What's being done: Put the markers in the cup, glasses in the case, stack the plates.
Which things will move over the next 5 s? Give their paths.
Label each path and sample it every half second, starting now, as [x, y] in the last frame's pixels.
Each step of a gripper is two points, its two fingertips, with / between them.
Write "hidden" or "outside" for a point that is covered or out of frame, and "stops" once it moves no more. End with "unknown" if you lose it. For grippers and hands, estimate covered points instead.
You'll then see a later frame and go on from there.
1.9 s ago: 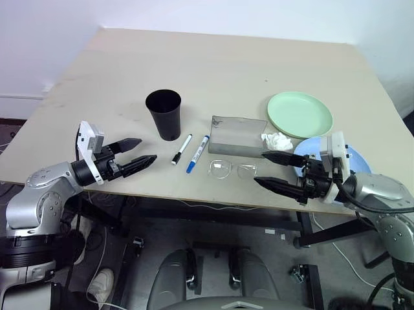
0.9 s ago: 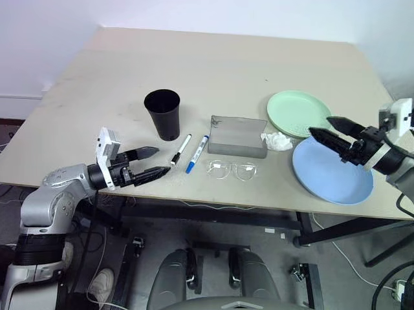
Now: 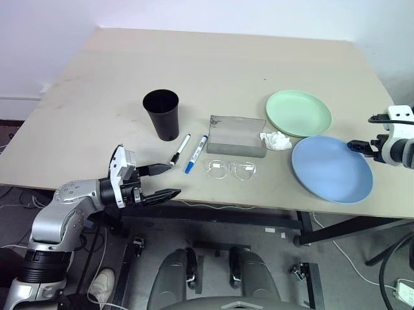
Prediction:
blue plate: [332, 170] [332, 170] [329, 170] [327, 167] [316, 103] [303, 93] [293, 99] [288, 108] stops
crumpled white tissue: [276, 141] [276, 141] [276, 141] [276, 141] [272, 139] [272, 139] [268, 137] stops
clear-framed glasses: [231, 170] [231, 170] [231, 170] [231, 170] [227, 168] [227, 168] [223, 166] stops
gray glasses case: [237, 137] [237, 137] [237, 137] [237, 137] [233, 134] [233, 134] [228, 132] stops
left gripper: [173, 167]/[181, 191] [172, 166]/[181, 190] [173, 164]/[182, 188] [173, 164]/[182, 188] [171, 163]/[180, 187] [171, 163]/[180, 187] [168, 163]/[179, 186] [168, 163]/[178, 185] [163, 157]/[175, 179] stops
right gripper: [354, 145]/[347, 144] [354, 165]/[345, 164] [358, 164]/[356, 163] [360, 152]/[358, 150] [354, 99]/[352, 98] [336, 99]/[334, 98] [324, 107]/[323, 105] [312, 110]/[308, 107] [286, 93]/[270, 104] [263, 115]/[248, 130] [269, 127]/[253, 140]

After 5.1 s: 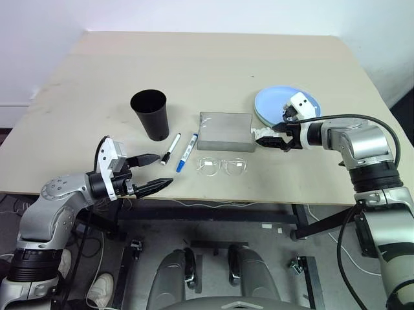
crumpled white tissue: [267, 137] [266, 136] [276, 132] [276, 122] [276, 112] stops
clear-framed glasses: [223, 166] [223, 166] [223, 166] [223, 166] [223, 166] [223, 166] [223, 166] [223, 166] [223, 166] [220, 154] [217, 134]
right gripper: [271, 128]/[256, 141] [267, 137]/[259, 146] [279, 134]/[277, 136] [278, 122]/[276, 123] [276, 110]/[274, 111] [250, 125]/[248, 135] [218, 147]/[217, 168] [217, 153]/[215, 171] [218, 156]/[217, 174] [217, 147]/[216, 159] [213, 129]/[213, 137]

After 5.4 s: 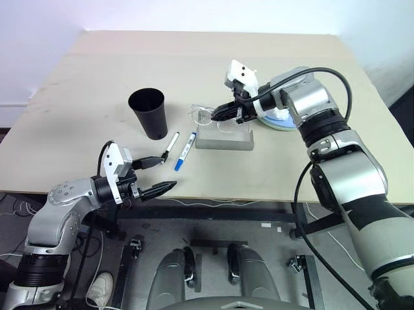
clear-framed glasses: [214, 118] [219, 126] [220, 133] stops
left gripper: [164, 159]/[177, 182] [162, 161]/[174, 184] [162, 161]/[175, 185] [162, 160]/[175, 184] [163, 160]/[176, 183] [163, 160]/[177, 183] [164, 158]/[178, 181] [165, 156]/[179, 178] [164, 153]/[179, 175] stops
right gripper: [211, 115]/[210, 119] [215, 122]/[215, 126] [216, 132]/[216, 136] [216, 136]/[216, 140] [219, 139]/[219, 145] [221, 132]/[217, 149] [218, 135]/[216, 147] [213, 127]/[211, 138] [216, 105]/[211, 112] [229, 99]/[223, 104] [239, 105]/[236, 107]

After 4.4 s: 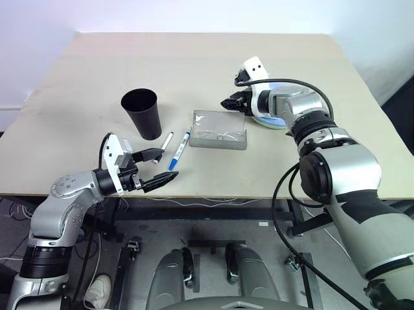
clear-framed glasses: [219, 136] [219, 136] [219, 136] [219, 136] [219, 136] [219, 136] [219, 136] [219, 136] [222, 133] [220, 136] [225, 145]
gray glasses case: [219, 130] [219, 130] [219, 130] [219, 130] [219, 130] [219, 130] [219, 129] [219, 129] [222, 129] [221, 131] [225, 140]
right gripper: [227, 98]/[220, 103] [237, 104]/[233, 107] [250, 108]/[246, 111] [246, 117]/[241, 123] [242, 127]/[236, 134] [237, 134]/[231, 144] [236, 135]/[231, 146] [234, 137]/[230, 149] [235, 139]/[231, 147] [233, 143]/[231, 148] [240, 152]/[239, 157]

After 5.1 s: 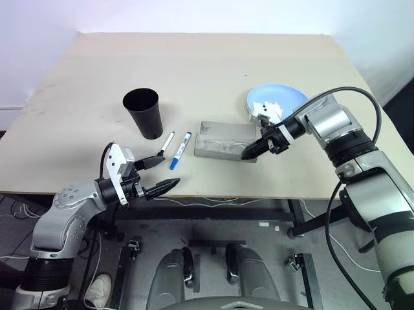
clear-framed glasses: [226, 147] [230, 162] stops
gray glasses case: [226, 142] [231, 157] stops
right gripper: [242, 154]/[241, 159] [248, 168]/[246, 174] [243, 169]/[245, 181] [244, 160]/[249, 179] [229, 139]/[226, 154] [234, 154]/[232, 168] [235, 151]/[234, 167] [243, 134]/[237, 155] [265, 129]/[254, 150] stops

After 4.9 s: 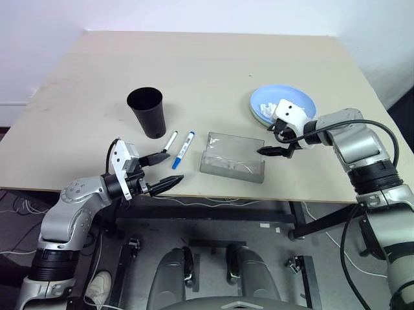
gray glasses case: [233, 158] [233, 158] [233, 158] [232, 158] [231, 159] [230, 165] [230, 167] stops
left gripper: [170, 155]/[184, 176] [171, 154]/[185, 175] [169, 156]/[184, 177] [169, 157]/[184, 177] [169, 157]/[184, 178] [169, 157]/[183, 178] [169, 157]/[183, 177] [168, 156]/[182, 176] [156, 146]/[173, 163] [148, 135]/[169, 150] [154, 135]/[173, 149]
right gripper: [267, 129]/[256, 151] [257, 135]/[245, 147] [254, 130]/[250, 134] [255, 134]/[250, 137] [253, 138]/[249, 141] [244, 147]/[241, 150] [239, 158]/[237, 161] [235, 163]/[233, 167] [228, 161]/[226, 164] [225, 153]/[224, 156] [226, 147]/[225, 150]

